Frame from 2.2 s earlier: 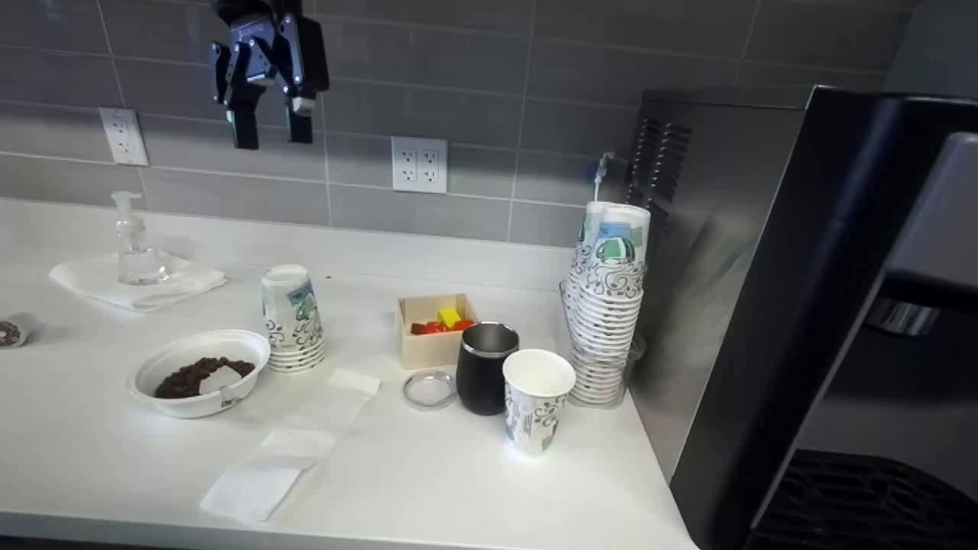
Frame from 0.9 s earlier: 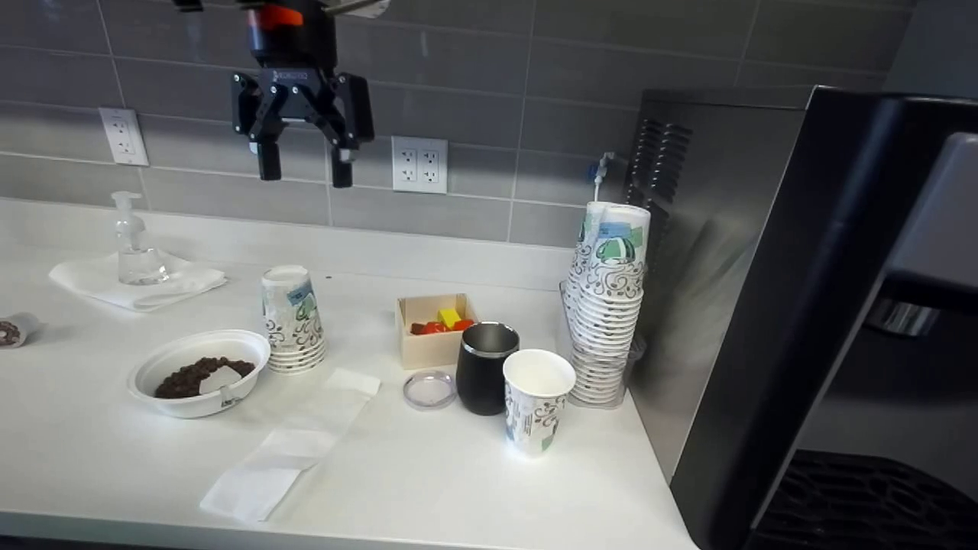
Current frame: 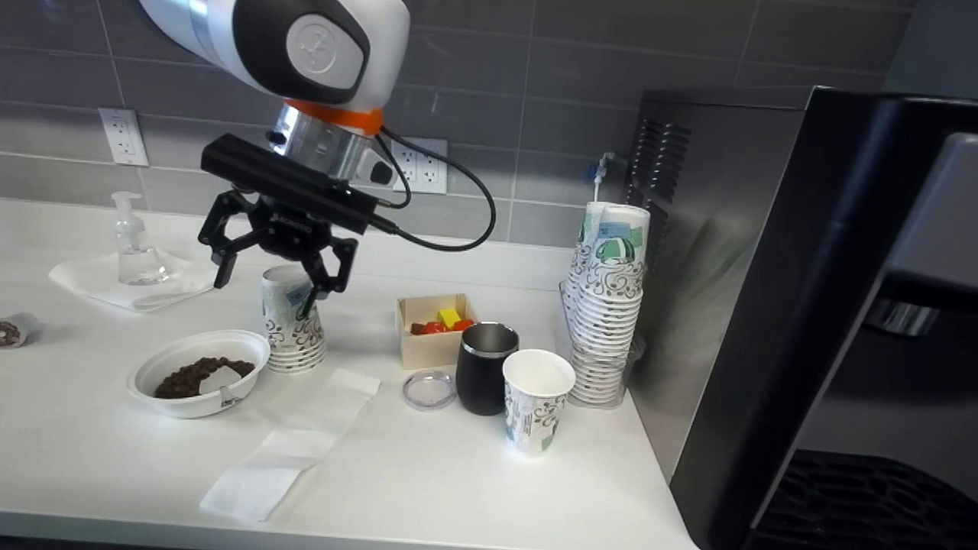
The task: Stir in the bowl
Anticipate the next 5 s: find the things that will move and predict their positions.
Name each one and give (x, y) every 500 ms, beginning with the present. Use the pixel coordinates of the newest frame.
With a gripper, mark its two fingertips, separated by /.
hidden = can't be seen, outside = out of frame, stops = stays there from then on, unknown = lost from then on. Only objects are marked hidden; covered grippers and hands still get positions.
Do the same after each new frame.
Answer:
metal spoon: (223, 387) (223, 387) (223, 387) (223, 387) (220, 387) (212, 382) (206, 365) (206, 350) (201, 350) (183, 342) (193, 339)
gripper: (303, 316)/(224, 290) (281, 377)/(202, 351) (258, 411)/(179, 378) (232, 432)/(166, 401) (204, 429)/(184, 420) (197, 413)/(193, 411) (180, 371)/(176, 370) (166, 341)/(162, 341) (151, 337)/(148, 337) (146, 324)/(142, 323) (166, 322)/(162, 322)

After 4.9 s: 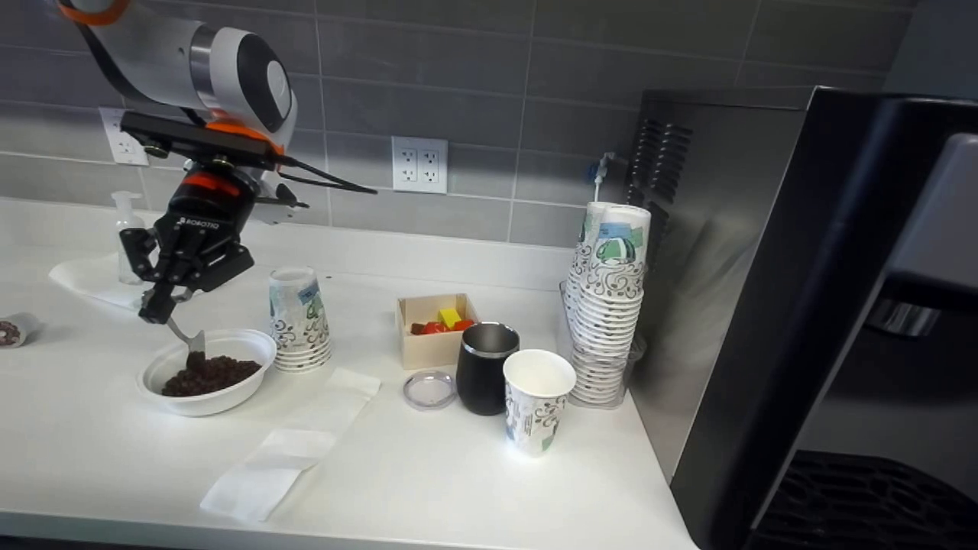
metal spoon: (183, 338) (212, 340) (216, 339) (195, 340) (188, 340) (200, 338) (212, 336) (207, 336) (196, 336) (219, 328) (235, 329)
gripper: (157, 321)/(153, 320) (194, 327)/(190, 327) (184, 316)/(180, 316) (157, 313)/(153, 313) (172, 313)/(168, 313) (200, 314)/(196, 314) (201, 313)/(198, 313) (183, 307)/(179, 308) (182, 310)/(178, 310) (206, 310)/(202, 310) (220, 307)/(216, 307)

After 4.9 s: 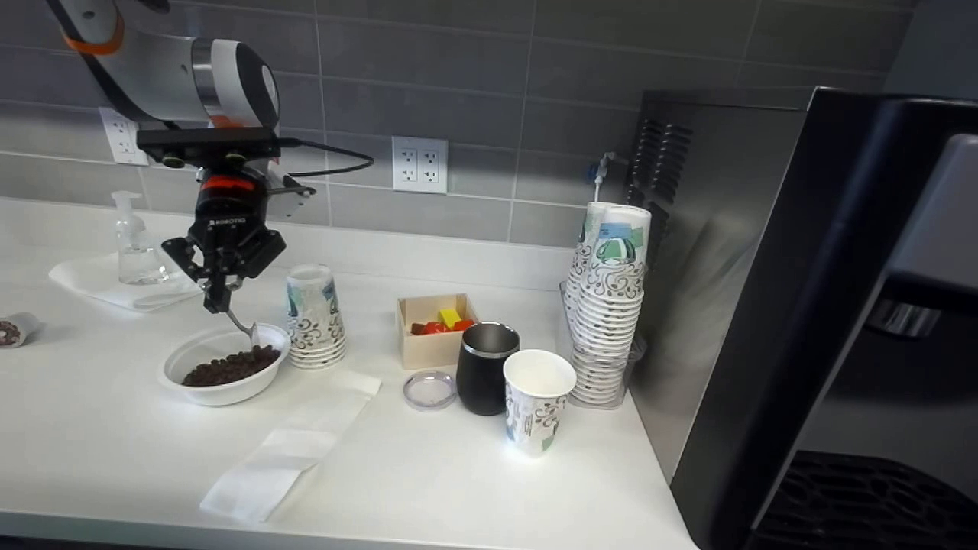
metal spoon: (240, 327) (222, 334) (206, 341) (222, 333) (231, 334) (233, 335) (236, 332) (244, 327) (240, 342) (239, 354) (240, 358)
gripper: (222, 308)/(218, 309) (200, 303)/(197, 304) (192, 311)/(188, 311) (211, 313)/(208, 314) (217, 313)/(213, 314) (209, 308)/(205, 308) (223, 314)/(220, 314) (233, 315)/(229, 315) (222, 347)/(219, 347) (229, 369)/(226, 368) (246, 374)/(211, 370)

